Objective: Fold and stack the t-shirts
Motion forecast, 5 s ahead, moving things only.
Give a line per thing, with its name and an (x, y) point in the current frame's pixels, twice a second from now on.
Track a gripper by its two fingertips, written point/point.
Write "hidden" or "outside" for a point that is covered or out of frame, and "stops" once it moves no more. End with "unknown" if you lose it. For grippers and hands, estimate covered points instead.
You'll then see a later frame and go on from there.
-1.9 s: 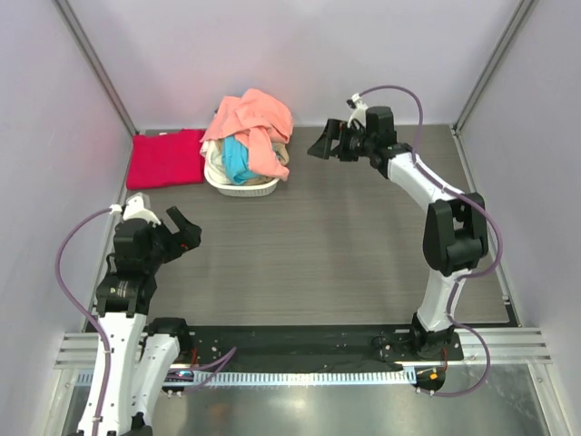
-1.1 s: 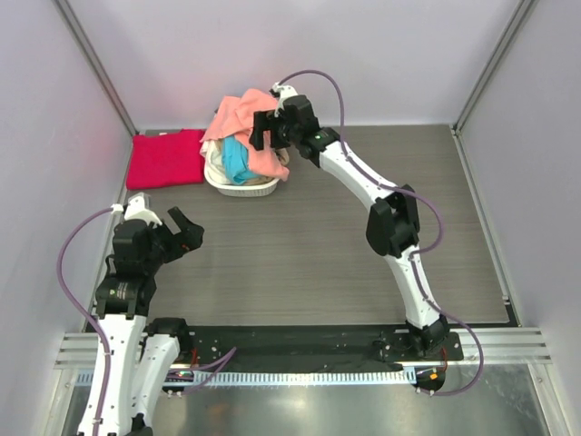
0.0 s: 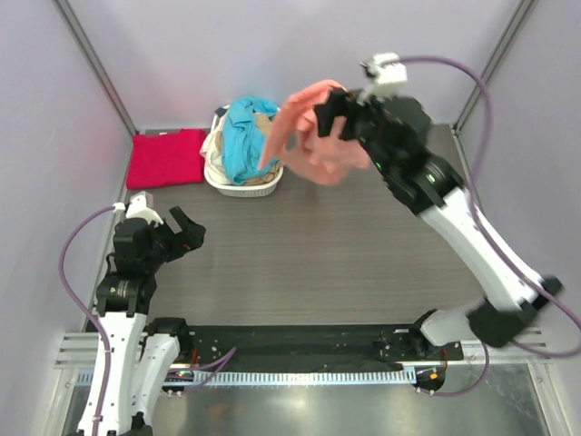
salmon pink t-shirt: (317, 134) (369, 242) (380, 261) (382, 260) (373, 259) (363, 258) (357, 262) (358, 263) (365, 254) (350, 182) (367, 194)
robot's left gripper: (176, 240)/(204, 228) (180, 241)/(206, 230) (181, 240)/(208, 230) (181, 240)/(208, 230) (181, 239)/(207, 230) (178, 240)/(205, 229) (222, 249)/(246, 243) (262, 270)/(288, 267) (292, 230)/(293, 230) (301, 116)/(326, 112) (293, 205)/(318, 208)
robot's right gripper: (316, 108)/(350, 103) (351, 224)/(382, 230) (308, 272)/(339, 273) (304, 274)/(333, 274) (314, 266)/(314, 266) (358, 174)/(359, 174) (409, 223)/(410, 223) (398, 206)/(398, 207) (409, 186)/(410, 186) (461, 172)/(461, 172) (453, 178)/(454, 178)

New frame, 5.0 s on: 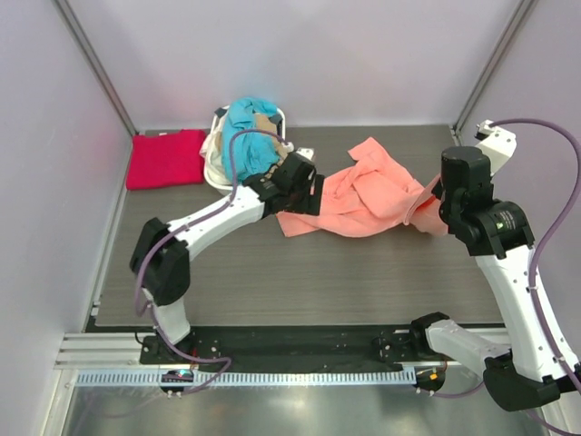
salmon pink t-shirt: (367, 194) (366, 197) (365, 198) (365, 199) (368, 195) (380, 195) (383, 250) (348, 262) (332, 259) stops
robot's left gripper: (293, 205)/(318, 208) (263, 215)/(284, 213) (270, 213)/(284, 212) (280, 215)/(283, 215) (278, 197)/(278, 197) (245, 170)/(245, 170) (125, 162)/(125, 162) (207, 167)/(207, 167) (204, 188)/(226, 181) (224, 237)/(243, 230) (227, 255)/(243, 247)
robot's right gripper: (453, 178)/(454, 178) (450, 183)/(451, 184) (444, 185)/(445, 185) (442, 185)/(442, 186) (447, 182)/(447, 182) (522, 163)/(523, 163) outside (488, 92)/(489, 92) (396, 156)/(424, 157) (383, 172)/(411, 180) (369, 204)/(396, 212)

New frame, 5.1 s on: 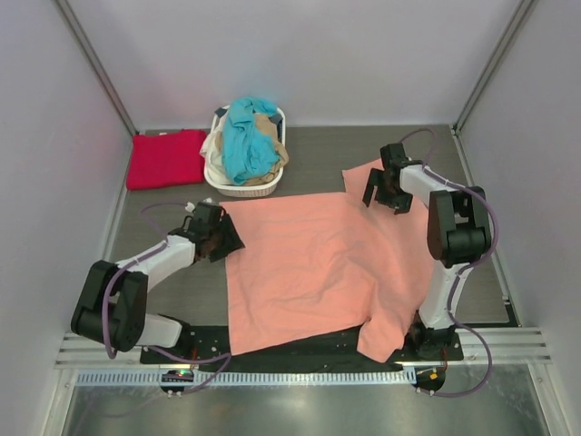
salmon pink t-shirt: (331, 260) (332, 247) (333, 236) (333, 236) (333, 236) (333, 236) (333, 236) (333, 236) (334, 234) (332, 214) (331, 213)
robot's left gripper: (228, 253)/(243, 245) (227, 223)/(240, 215) (186, 225)/(200, 212) (191, 243)/(205, 231) (217, 276)/(231, 267) (223, 296)/(236, 287) (220, 296)/(234, 288) (219, 310)/(231, 303) (229, 290)/(230, 290) (218, 259)/(219, 258) (222, 258)/(222, 258)
robot's right gripper: (369, 205)/(395, 212) (365, 186)/(390, 193) (362, 172)/(387, 179) (372, 178)/(399, 186) (407, 193)/(434, 214) (385, 244)/(408, 266) (384, 242)/(408, 264) (383, 243)/(407, 263) (372, 245)/(397, 262) (358, 188)/(382, 201) (391, 204)/(417, 222)

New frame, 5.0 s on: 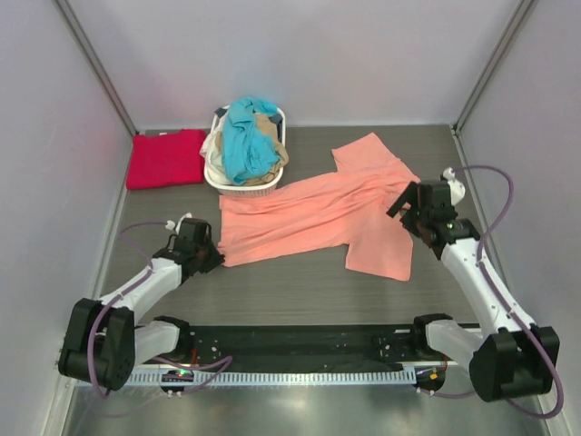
salmon pink t-shirt: (331, 213) (331, 213) (331, 212) (334, 214) (339, 219) (337, 227) (338, 223) (338, 223) (338, 223) (338, 223) (334, 232)
robot's left gripper: (222, 259)/(222, 259) (221, 263)/(222, 263) (221, 264)/(222, 263) (218, 251)/(218, 251) (213, 261)/(213, 261) (216, 266)/(217, 266) (217, 257)/(217, 257) (204, 240)/(224, 225) (206, 278)/(221, 264) (215, 265)/(220, 260) (209, 233)/(209, 232)
robot's right gripper: (392, 210)/(418, 229) (392, 256)/(414, 276) (399, 272)/(399, 272) (415, 232)/(415, 233) (448, 242)/(448, 242) (432, 239)/(432, 240) (409, 212)/(410, 212) (407, 189)/(434, 207) (401, 244)/(425, 263) (408, 260)/(412, 264) (430, 228)/(430, 229)

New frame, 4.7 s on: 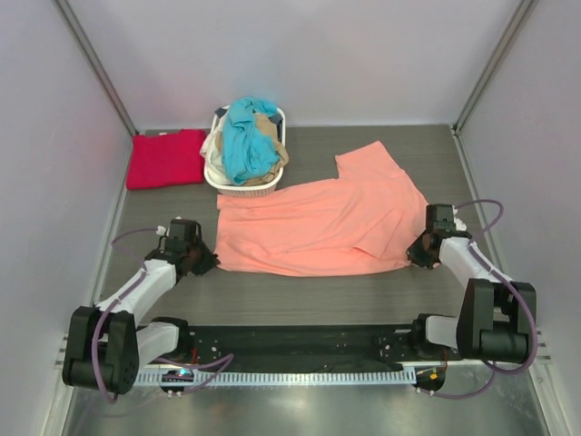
salmon pink t-shirt: (338, 223) (331, 236) (327, 246) (327, 246) (327, 246) (327, 246) (326, 247) (325, 247) (325, 247) (323, 245) (320, 246)
robot's left gripper: (217, 261)/(217, 261) (206, 247)/(207, 247) (197, 283)/(210, 266) (186, 256)/(205, 244) (184, 252)/(204, 241) (185, 252)/(204, 241) (192, 233)/(208, 223) (199, 207)/(210, 200) (205, 204)/(212, 199) (211, 198)/(211, 198) (204, 189)/(205, 189)
robot's right gripper: (412, 259)/(412, 259) (428, 240)/(428, 241) (419, 224)/(437, 252) (392, 160)/(415, 176) (364, 150)/(387, 155) (368, 159)/(378, 160) (370, 160)/(370, 160) (367, 174)/(367, 174) (366, 177)/(366, 177) (366, 177)/(366, 177) (377, 178)/(378, 178)

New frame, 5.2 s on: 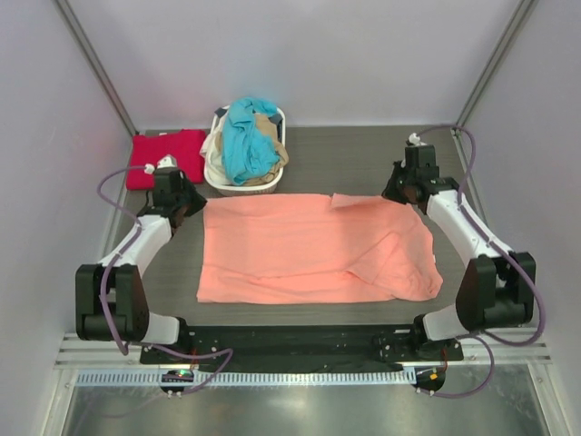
salmon pink t-shirt: (318, 249) (319, 255) (319, 260) (318, 263) (318, 264) (318, 264) (320, 253) (321, 222) (331, 223) (329, 219) (329, 219)
robot's left gripper: (204, 200)/(204, 199) (201, 208)/(201, 208) (194, 216)/(194, 216) (182, 233)/(196, 222) (175, 244)/(194, 225) (212, 257)/(233, 245) (228, 258)/(248, 248) (261, 274)/(279, 265) (316, 301)/(336, 296) (288, 262)/(316, 263) (240, 275)/(267, 271)
robot's right gripper: (385, 193)/(385, 194) (402, 210)/(402, 210) (413, 225)/(414, 225) (420, 237)/(427, 244) (403, 230)/(421, 249) (371, 247)/(389, 263) (368, 231)/(387, 246) (348, 163)/(365, 174) (326, 139)/(344, 151) (329, 138)/(351, 148) (355, 215)/(382, 227)

